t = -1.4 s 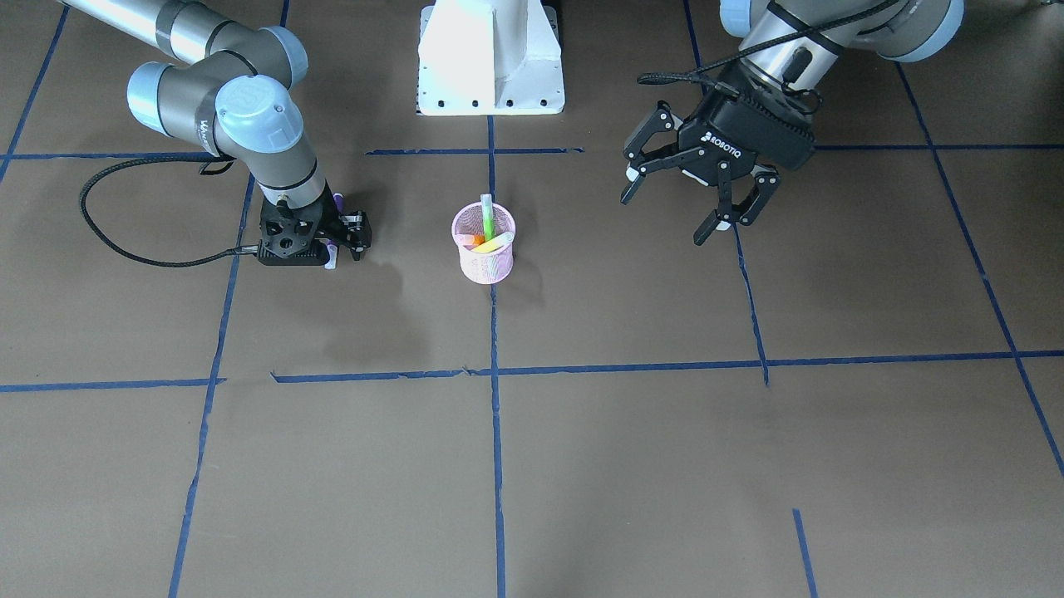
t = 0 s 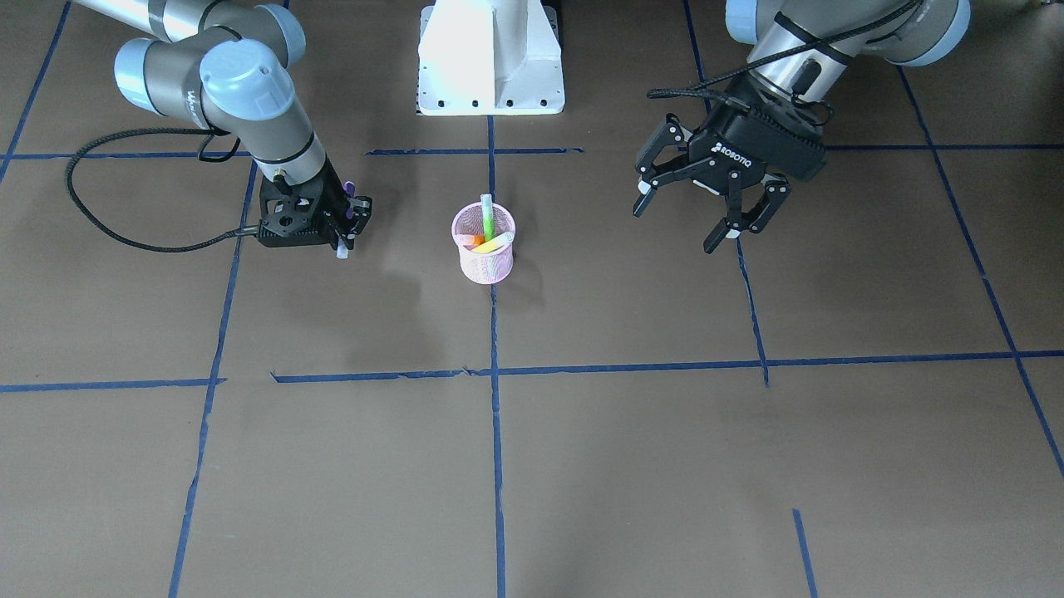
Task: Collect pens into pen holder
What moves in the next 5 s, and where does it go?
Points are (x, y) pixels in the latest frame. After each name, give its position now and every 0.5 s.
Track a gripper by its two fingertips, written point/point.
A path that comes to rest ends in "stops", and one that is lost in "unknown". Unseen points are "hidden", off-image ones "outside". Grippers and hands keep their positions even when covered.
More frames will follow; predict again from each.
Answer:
purple pen: (346, 221) (374, 220) (402, 218) (427, 218) (445, 218) (462, 218) (475, 222) (472, 239) stops
robot's left gripper: (702, 247)/(638, 213) (741, 266)/(674, 237) (795, 282)/(723, 254) (818, 285)/(746, 258) (835, 285)/(763, 260) (838, 286)/(767, 261) (839, 287)/(767, 262) (840, 291)/(768, 265) (870, 294)/(796, 267) (967, 292)/(888, 265) outside/(1015, 282)
robot's right gripper: (351, 249)/(340, 249) (358, 251)/(346, 253) (377, 247)/(365, 253) (442, 221)/(430, 229) (475, 223)/(463, 229) (482, 228)/(470, 234) (491, 219)/(480, 224) (522, 194)/(472, 219) (515, 194)/(452, 227) (422, 240)/(353, 270) (184, 310)/(106, 329)

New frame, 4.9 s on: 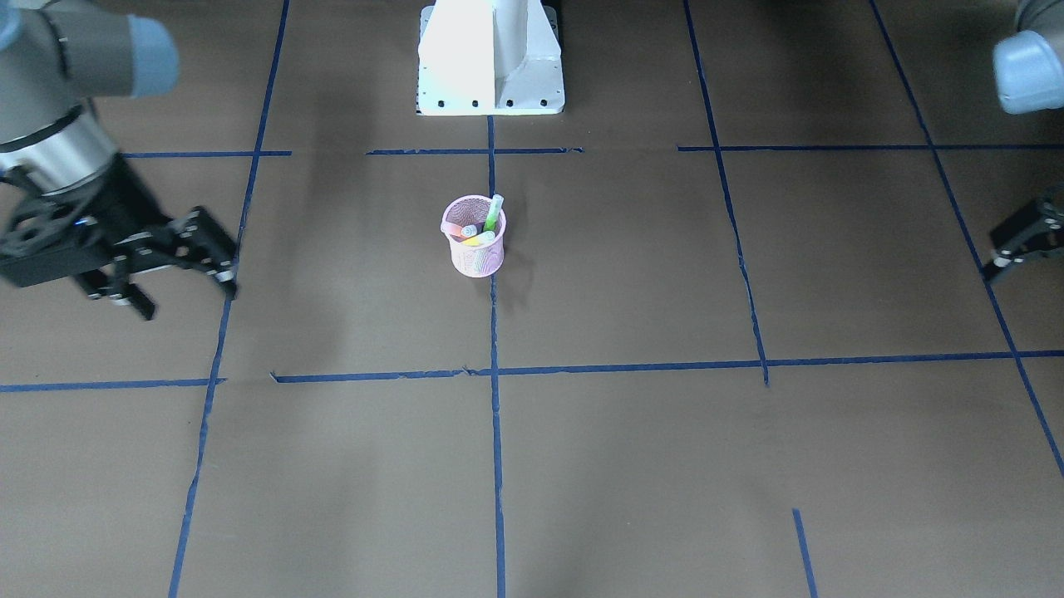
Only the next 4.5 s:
robot's left gripper: (1062, 294)/(986, 277) outside outside outside outside outside outside outside stops
robot's right gripper: (231, 298)/(154, 317) outside outside outside outside outside outside outside stops

